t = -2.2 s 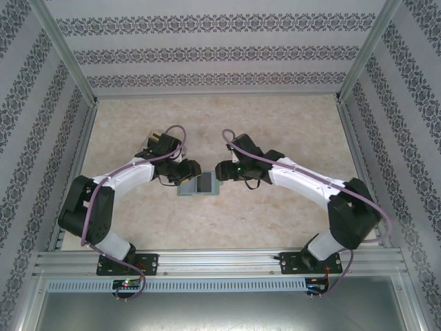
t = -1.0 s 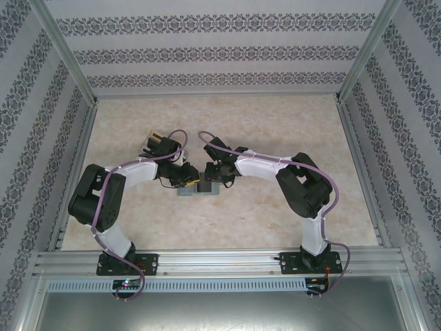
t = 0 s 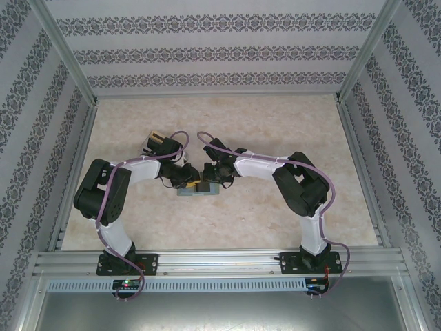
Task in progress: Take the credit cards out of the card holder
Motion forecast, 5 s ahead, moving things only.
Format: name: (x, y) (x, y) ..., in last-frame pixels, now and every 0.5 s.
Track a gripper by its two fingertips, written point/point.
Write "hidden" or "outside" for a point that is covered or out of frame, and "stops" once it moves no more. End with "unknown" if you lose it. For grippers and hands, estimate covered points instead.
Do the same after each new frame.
black credit card: (203, 182) (203, 181) (194, 174) (184, 159) (185, 146) (188, 138) (189, 136) (188, 141) (170, 143) (158, 137) (155, 141)
robot's left gripper: (196, 183)/(200, 181) (198, 181)/(199, 180) (191, 179)/(192, 178) (179, 156)/(179, 156) (180, 147)/(180, 147) (184, 140)/(184, 139) (183, 136)/(183, 136) (160, 156)/(171, 142) (129, 178)/(145, 161) stops
robot's right gripper: (207, 179)/(211, 180) (208, 179)/(211, 180) (208, 179)/(211, 180) (203, 176)/(211, 177) (197, 160)/(210, 164) (194, 142)/(199, 148) (196, 139)/(197, 140) (198, 147)/(199, 147) (179, 147)/(179, 147) (164, 140)/(164, 140) (163, 143)/(163, 143)

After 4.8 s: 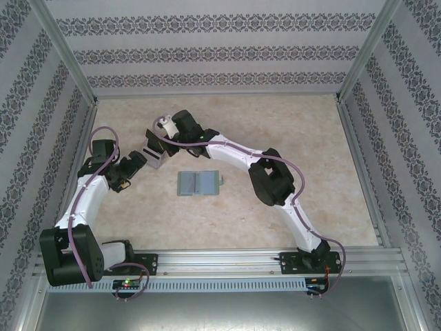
robot's left gripper: (126, 180)/(143, 163) (126, 180)/(143, 163) (127, 180)/(143, 163) (130, 180)/(146, 163) (136, 183)/(151, 166) (142, 184)/(156, 168) (148, 184)/(162, 170) (169, 187)/(178, 180) (187, 190)/(192, 187) (190, 189)/(196, 186) (198, 187)/(201, 185)
robot's right gripper: (163, 142)/(163, 142) (163, 144)/(163, 144) (163, 148)/(167, 145) (168, 148)/(179, 143) (195, 184)/(208, 182) (192, 183)/(205, 181) (195, 184)/(208, 181) (206, 185)/(215, 182) (207, 184)/(215, 182) (205, 184)/(213, 182) (209, 182)/(218, 182)

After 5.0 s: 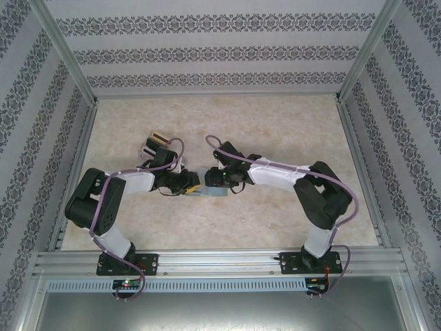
robot's left gripper: (198, 187)/(201, 185) (213, 184)/(219, 180) (211, 176)/(217, 173) (185, 170)/(191, 167) (182, 177)/(187, 174) (187, 181)/(192, 178) (194, 182)/(198, 180) stops
robot's right gripper: (208, 182)/(218, 183) (226, 175)/(236, 176) (229, 169)/(239, 170) (208, 175)/(215, 175) (198, 182)/(204, 182) (205, 186)/(211, 185) (208, 178)/(213, 179) stops

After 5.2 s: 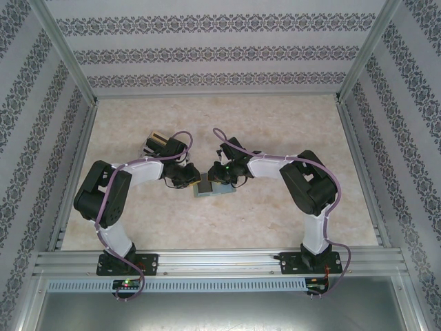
black credit card: (205, 183) (205, 182) (205, 182) (204, 181) (204, 181) (204, 181) (205, 181) (206, 181) (209, 181) (219, 177) (223, 165)
robot's left gripper: (197, 182)/(200, 181) (197, 182)/(200, 180) (197, 182)/(200, 181) (197, 182)/(199, 181) (197, 182)/(199, 181) (197, 182)/(199, 181) (196, 182)/(199, 181) (197, 182)/(199, 181) (197, 182)/(199, 181) (197, 182)/(199, 181) (195, 171)/(205, 166)
robot's right gripper: (210, 179)/(213, 180) (209, 180)/(212, 181) (209, 179)/(211, 180) (209, 179)/(211, 180) (209, 178)/(211, 179) (210, 179)/(211, 179) (213, 179)/(213, 179) (213, 178)/(216, 180) (211, 180)/(213, 181) (223, 176)/(223, 176) (230, 162)/(230, 163)

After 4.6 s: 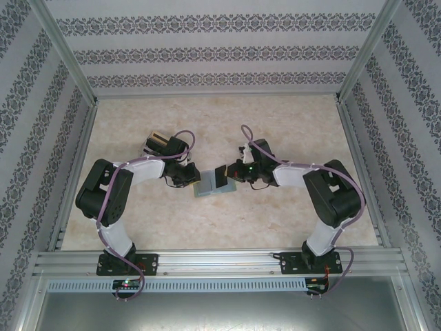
black credit card: (221, 177) (223, 162) (218, 155) (214, 150) hidden hidden hidden hidden hidden hidden hidden
robot's left gripper: (197, 182)/(199, 181) (195, 166)/(207, 160) (204, 162)/(212, 155) (211, 154)/(212, 152) (200, 157)/(200, 157) (163, 150)/(163, 150) (155, 143)/(156, 143) (157, 145)/(157, 145) (155, 147)/(156, 147) (157, 147)/(161, 143) (154, 147)/(169, 135)
robot's right gripper: (226, 174)/(226, 174) (229, 161)/(229, 161) (221, 152)/(222, 152) (221, 149)/(221, 149) (230, 153)/(237, 161) (239, 161)/(257, 164) (238, 164)/(259, 165) (239, 164)/(259, 165) (238, 165)/(259, 166) (238, 166)/(258, 166) (237, 169)/(258, 169)

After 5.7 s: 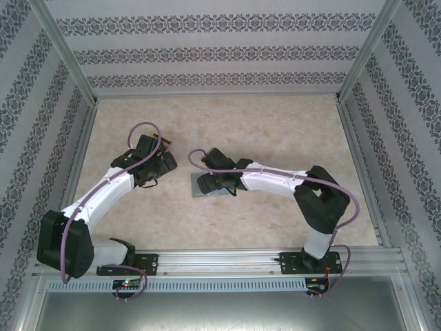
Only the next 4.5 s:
robot's left gripper: (148, 175)/(170, 164) (156, 180)/(177, 170) (175, 180)/(187, 174) (192, 185)/(198, 182) (195, 189)/(199, 186) (194, 186)/(199, 183) (198, 189)/(202, 186) (202, 186)/(204, 185) (221, 179)/(228, 176) (221, 180)/(231, 177)
robot's right gripper: (204, 184)/(221, 177) (207, 186)/(223, 180) (211, 183)/(223, 179) (212, 182)/(223, 178) (212, 182)/(223, 178) (212, 182)/(223, 178) (212, 181)/(223, 178) (216, 179)/(228, 177) (235, 168)/(250, 169) (237, 167)/(252, 168)

